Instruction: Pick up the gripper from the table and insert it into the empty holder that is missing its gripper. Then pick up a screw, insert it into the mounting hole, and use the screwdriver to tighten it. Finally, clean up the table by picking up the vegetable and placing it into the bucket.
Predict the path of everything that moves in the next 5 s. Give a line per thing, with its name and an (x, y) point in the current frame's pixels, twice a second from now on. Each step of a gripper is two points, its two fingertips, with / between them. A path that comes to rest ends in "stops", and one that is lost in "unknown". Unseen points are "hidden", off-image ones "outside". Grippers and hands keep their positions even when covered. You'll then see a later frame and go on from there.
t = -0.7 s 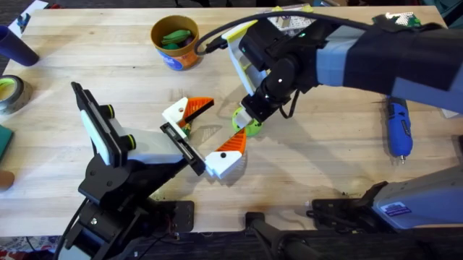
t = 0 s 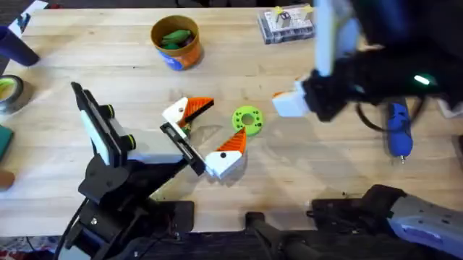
left gripper: (213, 100)/(245, 128) (213, 100)/(245, 128) (213, 100)/(245, 128) (213, 100)/(245, 128) (213, 100)/(245, 128) (213, 100)/(245, 128) (213, 100)/(245, 128) (218, 103)/(248, 134) (228, 109)/(253, 146) (233, 112)/(255, 152) (233, 112)/(255, 152)
right gripper: (273, 95)/(281, 92) (265, 108)/(271, 104) (257, 121)/(261, 117) (255, 126)/(257, 121) (256, 125)/(258, 122) (256, 124)/(258, 122) (255, 95)/(257, 93) (242, 78)/(244, 76) (222, 90)/(224, 87) (204, 110)/(206, 107) (198, 116)/(200, 113)

